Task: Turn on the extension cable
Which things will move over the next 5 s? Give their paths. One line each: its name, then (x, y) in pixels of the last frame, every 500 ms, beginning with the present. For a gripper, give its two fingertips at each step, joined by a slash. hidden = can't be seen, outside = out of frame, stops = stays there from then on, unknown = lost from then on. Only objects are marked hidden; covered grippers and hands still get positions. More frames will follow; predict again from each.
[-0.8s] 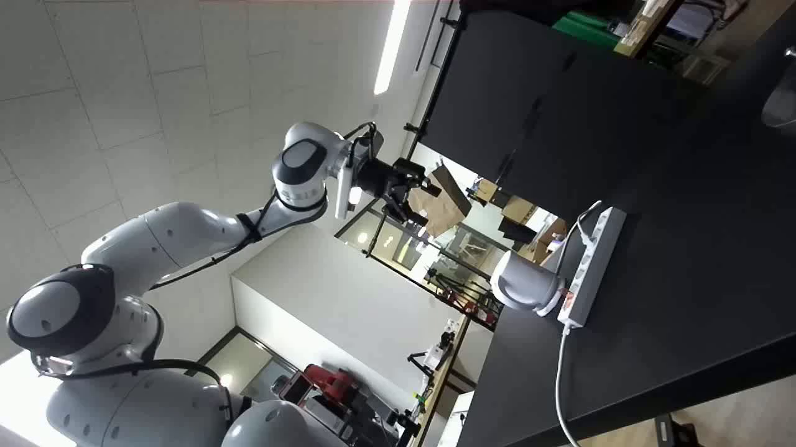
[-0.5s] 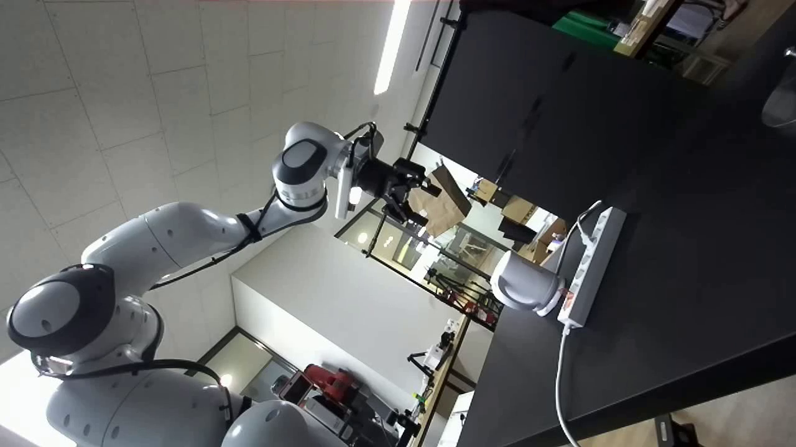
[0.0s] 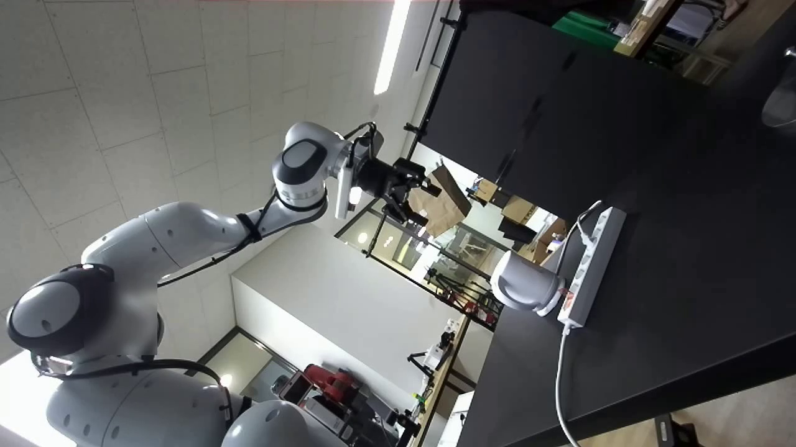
gripper: (439, 193)/(427, 222) (448, 190)/(438, 217) (479, 215)/(474, 229) (502, 244)/(501, 246) (512, 262)/(512, 262) (512, 261)/(512, 262) (527, 269)/(527, 269) (545, 285)/(545, 286) (554, 296)/(554, 296) (562, 299)/(562, 300) (567, 301)/(567, 301)

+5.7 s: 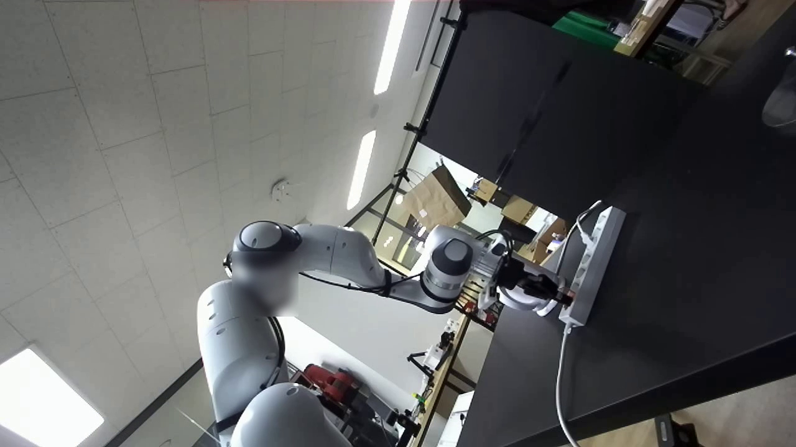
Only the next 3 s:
gripper: (572, 302)/(572, 302) (577, 299)/(577, 299) (578, 298)/(578, 298) (551, 285)/(551, 285) (530, 272)/(530, 273) (536, 271)/(531, 276) (540, 260)/(528, 276)

